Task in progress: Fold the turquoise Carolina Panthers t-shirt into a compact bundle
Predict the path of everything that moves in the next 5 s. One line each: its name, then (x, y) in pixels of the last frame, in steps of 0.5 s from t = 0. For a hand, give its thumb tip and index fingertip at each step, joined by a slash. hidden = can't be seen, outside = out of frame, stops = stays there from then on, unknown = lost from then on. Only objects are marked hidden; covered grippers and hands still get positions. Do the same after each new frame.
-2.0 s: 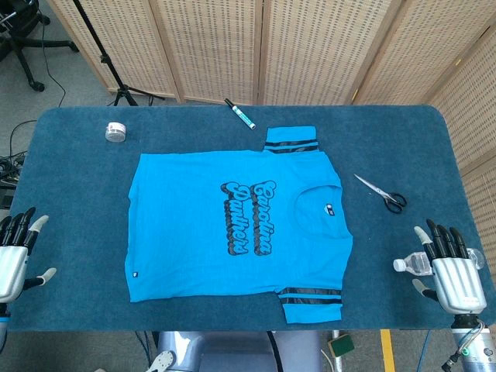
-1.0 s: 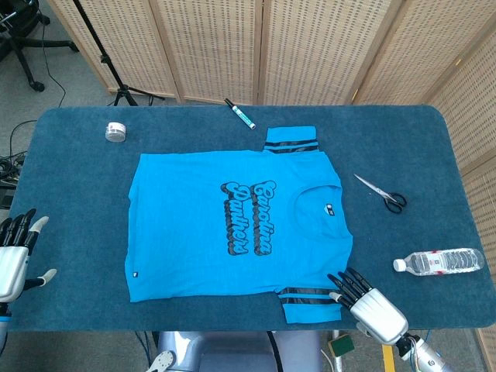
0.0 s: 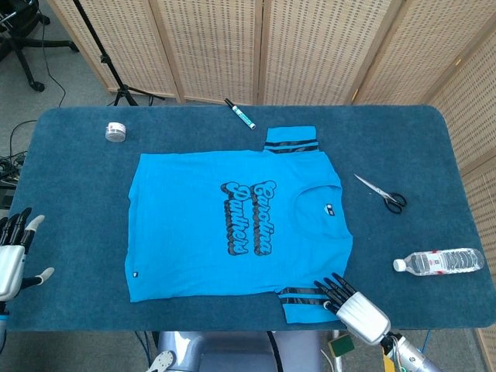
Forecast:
left robot hand: (52, 269)/(43, 216) (51, 268)/(41, 215) (51, 268)/(40, 215) (50, 268)/(40, 215) (50, 268)/(40, 215) (51, 269)/(41, 217) (69, 281)/(67, 233) (101, 303)/(111, 269) (120, 307)/(132, 280) (126, 305)/(136, 280) (129, 304)/(139, 280)
right robot hand: (341, 321)/(325, 305) (337, 318)/(323, 303) (335, 317)/(323, 302) (333, 315)/(322, 303) (331, 312)/(324, 305) (331, 311)/(327, 308) (332, 310)/(330, 308) stops

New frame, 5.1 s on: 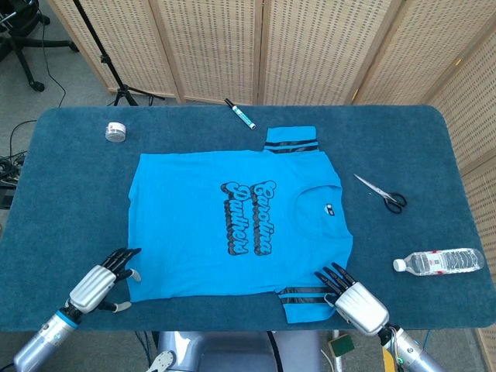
turquoise Carolina Panthers t-shirt: (239, 225) (239, 225) (239, 225) (239, 225) (239, 225) (239, 226) (240, 232) (240, 240) (239, 249) (239, 253) (239, 253)
left robot hand: (130, 304)/(139, 281) (135, 300)/(143, 282) (138, 298)/(145, 283) (139, 291)/(143, 287) (138, 290)/(141, 288) (133, 298)/(136, 296) (129, 312)/(131, 311) (125, 325)/(127, 324) (120, 338)/(122, 337) (117, 342)/(119, 341) (118, 336)/(120, 335)
right robot hand: (335, 308)/(332, 306) (335, 308)/(332, 306) (335, 307)/(332, 305) (335, 307)/(332, 305) (335, 307)/(332, 305) (335, 322)/(332, 320) (330, 346)/(327, 344) (330, 362)/(327, 360) (330, 370)/(326, 370) stops

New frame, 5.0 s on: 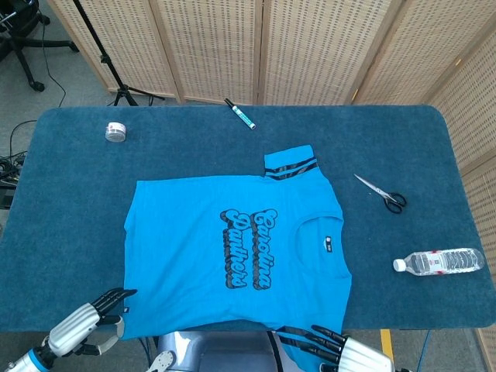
turquoise Carolina Panthers t-shirt: (239, 253) (239, 250) (239, 243) (238, 231) (236, 219) (233, 212) (233, 208) stops
left robot hand: (118, 336)/(120, 335) (122, 311)/(124, 309) (116, 280)/(119, 277) (111, 249)/(114, 246) (109, 222)/(112, 219) (110, 202)/(112, 198) (112, 184)/(114, 181) (117, 178)/(119, 175) (121, 177)/(123, 174) (121, 177)/(123, 174) (122, 179)/(121, 159)
right robot hand: (329, 370)/(325, 370) (326, 344)/(321, 341) (322, 308)/(317, 305) (314, 269)/(309, 266) (305, 225)/(301, 221) (300, 190)/(296, 185) (300, 163)/(298, 158) (306, 150)/(303, 146) (307, 149)/(305, 145) (310, 154)/(309, 148) (312, 160)/(312, 132)

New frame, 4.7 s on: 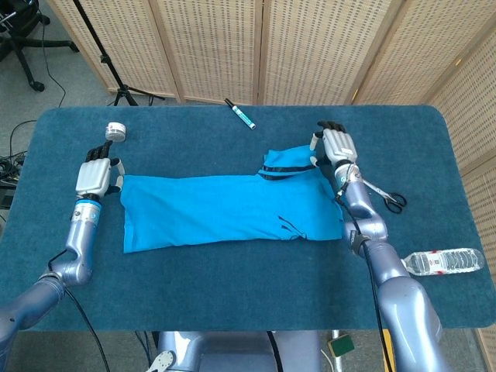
left robot hand: (122, 177)/(123, 174) (122, 180)/(119, 149) (119, 202)/(123, 165) (116, 233)/(126, 197) (116, 250)/(127, 216) (120, 253)/(130, 221) (126, 256)/(134, 225) (128, 254)/(136, 222) (129, 253)/(137, 222) stops
right robot hand: (312, 157)/(312, 149) (312, 161)/(313, 121) (332, 183)/(331, 134) (371, 220)/(371, 167) (411, 255)/(410, 193) (425, 268)/(422, 201) stops

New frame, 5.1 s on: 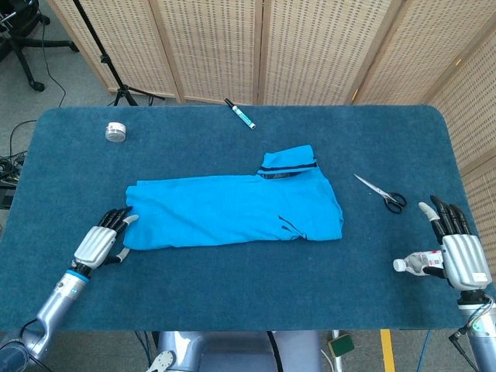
turquoise Carolina Panthers t-shirt: (236, 206) (236, 206) (232, 206) (212, 209) (165, 218) (129, 224) (135, 223) (157, 223) (174, 223) (180, 224) (180, 224)
left robot hand: (129, 248)/(138, 217) (129, 246)/(135, 236) (117, 242)/(122, 233) (90, 239)/(95, 230) (38, 238)/(42, 230) (2, 237)/(4, 228) (23, 222)/(28, 212) (85, 207)/(93, 196) (149, 206)/(158, 198) (201, 236)/(210, 230) (212, 259)/(222, 254)
right robot hand: (423, 269)/(420, 203) (423, 269)/(420, 203) (422, 269)/(419, 204) (421, 270)/(416, 205) (418, 271)/(413, 206) (416, 272)/(411, 207) (419, 271)/(415, 206) (423, 271)/(420, 205) (426, 270)/(423, 204) stops

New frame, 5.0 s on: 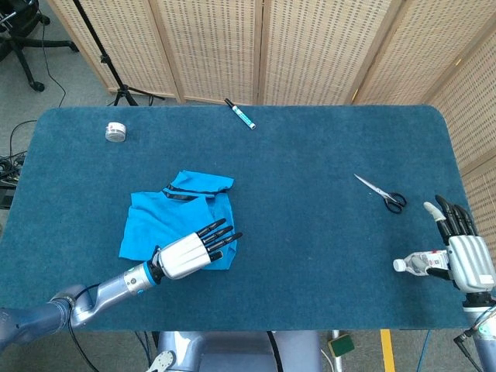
left robot hand: (212, 259)/(222, 254) (203, 261)/(236, 234) (199, 234)/(217, 213) (196, 215)/(202, 200) (196, 215)/(201, 200) (192, 215)/(194, 206) (190, 215)/(192, 207) (192, 212)/(195, 204) (201, 212)/(205, 205) (208, 209)/(226, 166) (191, 203)/(203, 158)

